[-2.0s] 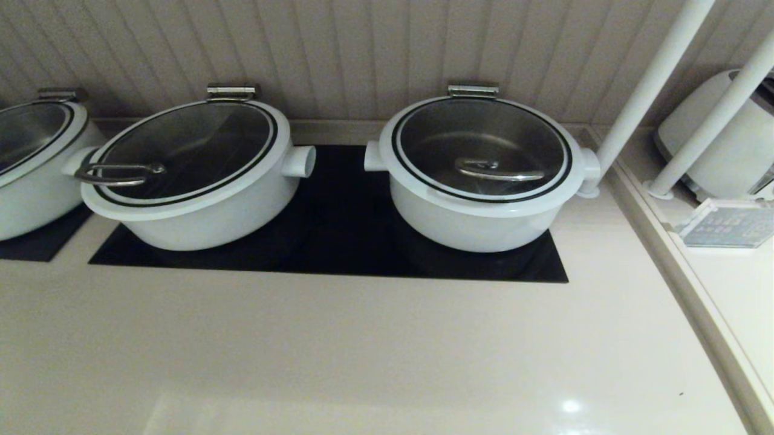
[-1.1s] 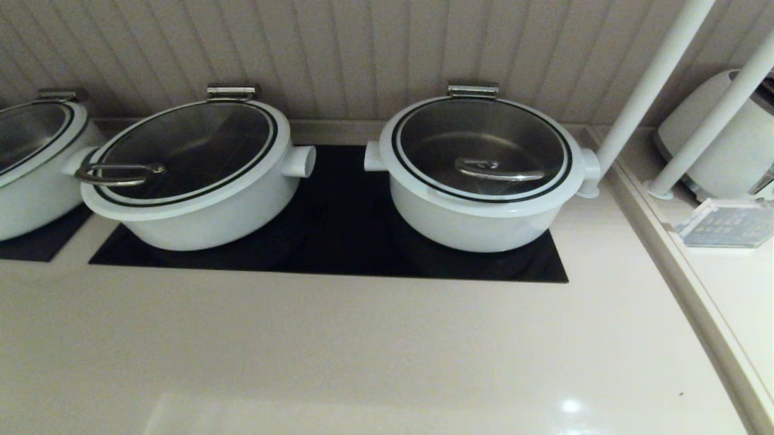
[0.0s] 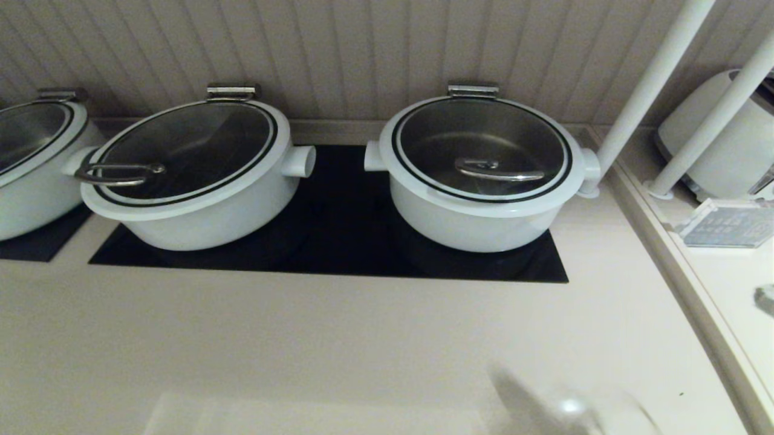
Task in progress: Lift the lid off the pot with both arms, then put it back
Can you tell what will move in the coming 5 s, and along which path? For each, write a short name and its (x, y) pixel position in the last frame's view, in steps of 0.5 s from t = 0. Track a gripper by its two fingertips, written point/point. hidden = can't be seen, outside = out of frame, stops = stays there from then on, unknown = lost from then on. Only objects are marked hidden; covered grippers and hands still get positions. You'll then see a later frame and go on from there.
glass pot lid with white rim: (481, 152) (481, 152) (481, 152) (482, 151) (484, 147) (485, 140) (488, 134) (490, 129) stops
robot's left gripper: outside outside outside outside outside outside outside outside outside (36, 299)/(39, 300) (234, 207)/(235, 209)
robot's right gripper: (746, 288)/(747, 285) (557, 226)/(558, 225) (474, 182)/(475, 181) (474, 175)/(476, 174) (489, 159)/(491, 158) (497, 144)/(499, 143) (503, 130)/(505, 129) (513, 110)/(515, 109) (513, 109)/(515, 109) (512, 110)/(514, 110) (509, 104)/(511, 103)

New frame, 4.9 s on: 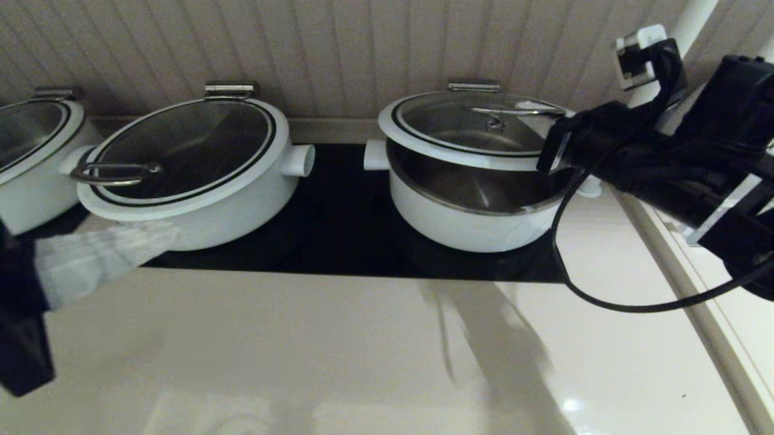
robot's left gripper: (182, 223)/(184, 225) (335, 201)/(337, 203) (406, 187)/(408, 187) (430, 183)/(432, 183) (439, 152)/(441, 152) stops
robot's right gripper: (510, 108)/(512, 107) (504, 103)/(506, 102) (503, 104)/(505, 103) (505, 97)/(508, 96) (507, 94)/(509, 93) (515, 107)/(517, 107) (529, 120)/(531, 119) (563, 149)/(565, 149) (607, 159)/(609, 158) (626, 165)/(628, 165) (636, 186)/(639, 185)

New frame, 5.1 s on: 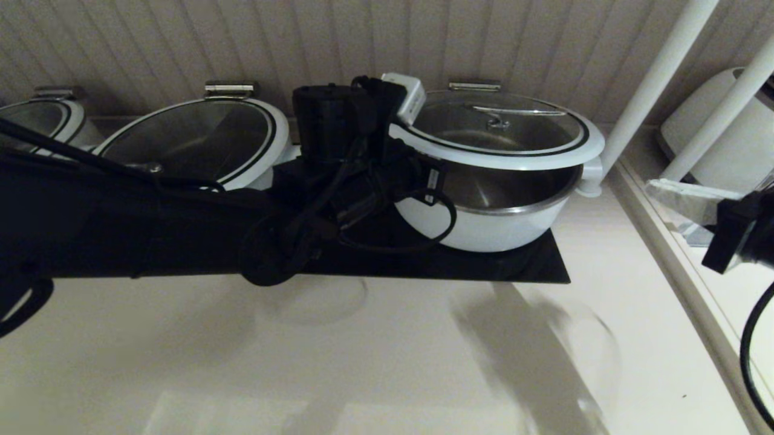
robot's right gripper: (638, 188)/(641, 187) (643, 212)/(645, 211) (623, 226)/(625, 225) (596, 219)/(598, 219) (579, 202)/(581, 201) (562, 197)/(564, 196) (549, 174)/(551, 173) (546, 176)/(548, 175) (545, 179)/(547, 178) (540, 179)/(542, 178) (534, 152)/(536, 151)

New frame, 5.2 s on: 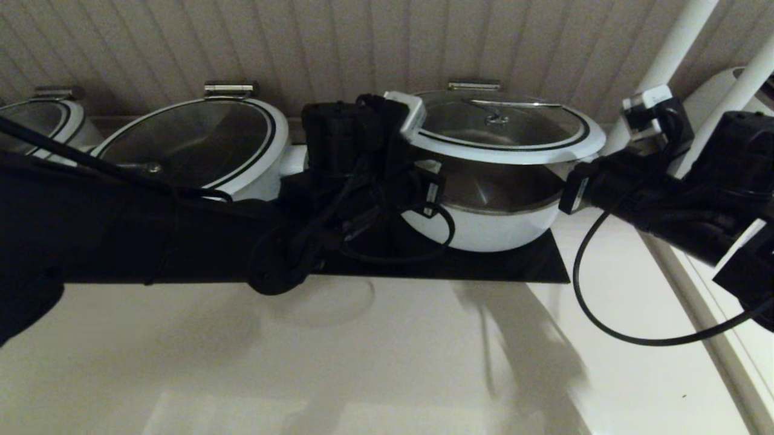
robot's left gripper: (439, 164)/(440, 164) (424, 175)/(425, 176) (357, 201)/(359, 202) (224, 274)/(226, 275) (157, 360)/(159, 361) outside outside stops
robot's right gripper: (533, 153)/(535, 152) (533, 152)/(535, 151) (533, 150)/(535, 149) (533, 145)/(535, 144) (535, 143)/(536, 142) (536, 139)/(538, 138) stops

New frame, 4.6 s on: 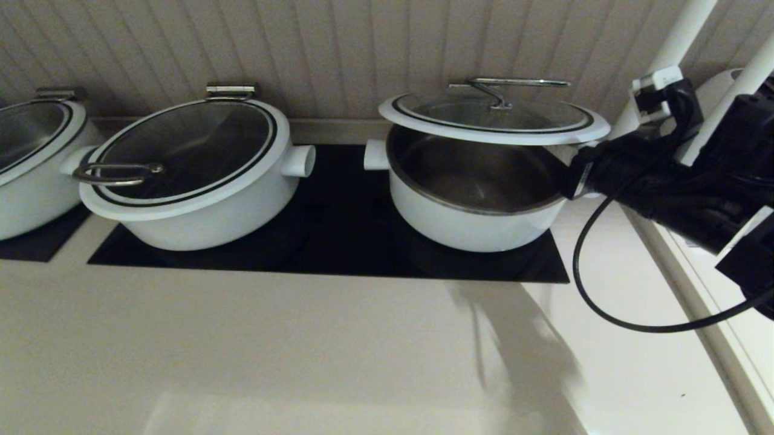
robot's right gripper: (536, 136)/(538, 135) (536, 136)/(538, 135) (534, 138)/(536, 138) (531, 140)/(533, 140) (531, 137)/(533, 136) (530, 138)/(532, 137) (529, 139)/(531, 139) (526, 141)/(528, 140) (529, 131)/(531, 130) (532, 123)/(534, 122) (534, 117)/(536, 116)

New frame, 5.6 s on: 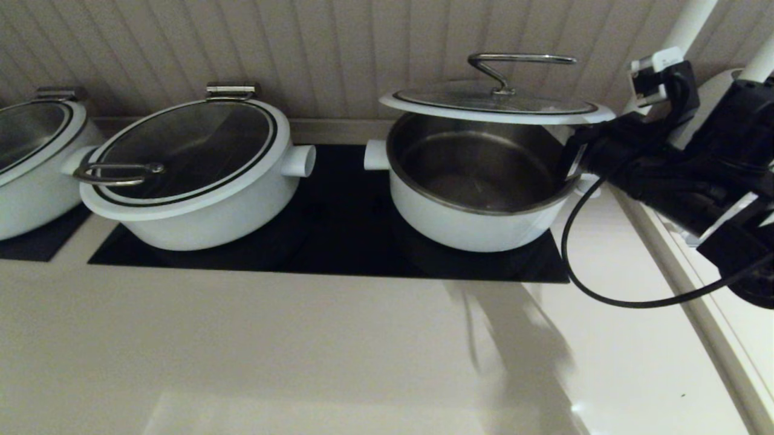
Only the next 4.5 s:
glass pot lid with white rim: (497, 103) (498, 100) (499, 94) (501, 88) (503, 78) (505, 62) (507, 44) (509, 33) (511, 25) (511, 26)
robot's right gripper: (535, 114)/(537, 113) (540, 109)/(542, 109) (543, 103)/(545, 103) (547, 98)/(549, 97) (557, 73)/(560, 72) (561, 58)/(564, 57) (560, 31)/(562, 30) (561, 15)/(564, 15) (569, 1)/(571, 1) (575, 4)/(578, 3)

